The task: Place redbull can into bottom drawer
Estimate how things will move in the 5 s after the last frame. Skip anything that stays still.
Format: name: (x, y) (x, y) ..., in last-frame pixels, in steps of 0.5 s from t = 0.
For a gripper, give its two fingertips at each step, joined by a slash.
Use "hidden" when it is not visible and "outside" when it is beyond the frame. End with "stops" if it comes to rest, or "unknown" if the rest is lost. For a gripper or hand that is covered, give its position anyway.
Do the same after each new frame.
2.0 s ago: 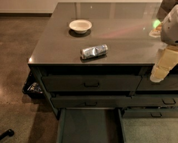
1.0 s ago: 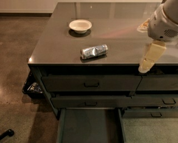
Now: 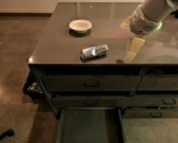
silver Red Bull can: (94, 52) (94, 52) (94, 52) (94, 52) (94, 52) (94, 51) (93, 50) (93, 48) (94, 50) (97, 62) (98, 66)
robot gripper with yellow fingers: (127, 60)/(122, 26) (118, 59)/(112, 27) (110, 58)/(103, 28) (106, 59)/(100, 29) (103, 60)/(98, 31) (101, 59)/(97, 35) (99, 55)/(97, 42) (99, 53)/(98, 43) (100, 55)/(99, 45) (103, 68)/(102, 57) (104, 73)/(103, 61)

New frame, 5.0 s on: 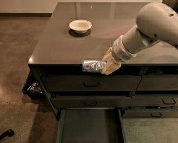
silver Red Bull can: (98, 66) (96, 73) (89, 90) (86, 99) (83, 108) (78, 125) (72, 128) (73, 128) (76, 128) (79, 128) (82, 127)
robot gripper with yellow fingers: (104, 73)/(103, 61) (102, 80)/(101, 67) (95, 97)/(95, 85) (92, 106)/(92, 94) (88, 114)/(89, 102) (82, 132)/(84, 121) (76, 135)/(78, 125) (76, 135)/(79, 126) (79, 135)/(82, 126) (82, 134)/(85, 126) (85, 133)/(87, 125)

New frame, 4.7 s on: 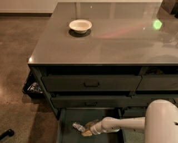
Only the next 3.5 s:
silver Red Bull can: (80, 128) (83, 127) (85, 125) (87, 125) (87, 127) (86, 128) (87, 127) (87, 127)
robot gripper with yellow fingers: (83, 134)/(86, 125) (85, 133)/(88, 125) (87, 132)/(91, 124) (89, 131)/(92, 124) (89, 133)/(92, 126) (89, 134)/(92, 127) (89, 134)/(92, 126) (90, 133)/(93, 125)

